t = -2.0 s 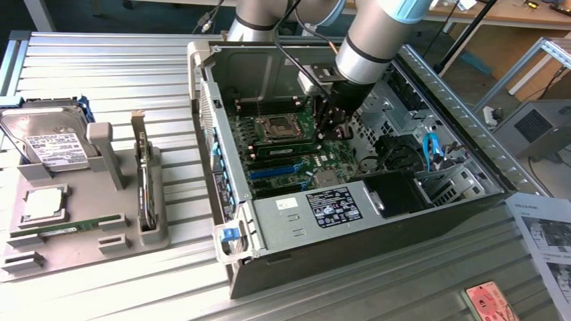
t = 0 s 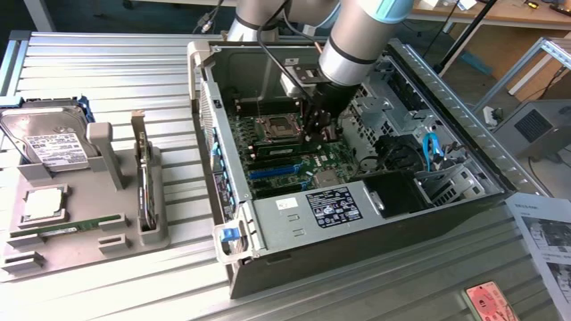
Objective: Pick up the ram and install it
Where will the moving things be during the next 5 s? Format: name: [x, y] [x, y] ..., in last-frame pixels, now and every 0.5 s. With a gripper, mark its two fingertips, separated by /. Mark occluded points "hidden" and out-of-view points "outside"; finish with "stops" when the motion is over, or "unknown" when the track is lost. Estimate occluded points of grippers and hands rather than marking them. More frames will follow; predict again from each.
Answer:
gripper: [304, 142]/[304, 142] [302, 142]/[302, 143] [297, 143]/[297, 143] [293, 144]/[293, 144] [292, 144]/[292, 144] stops

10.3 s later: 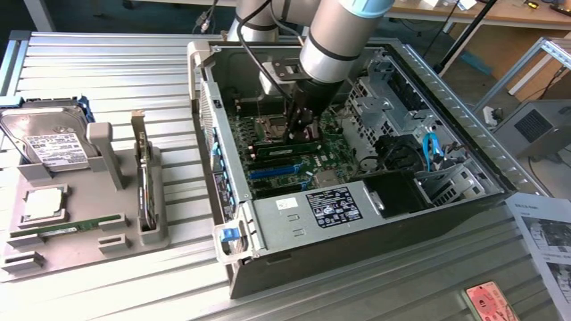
gripper: [289, 140]/[289, 140] [289, 142]/[289, 142] [289, 142]/[289, 142] [286, 143]/[286, 144] [281, 144]/[281, 144] [278, 145]/[278, 145] [275, 145]/[275, 146] stops

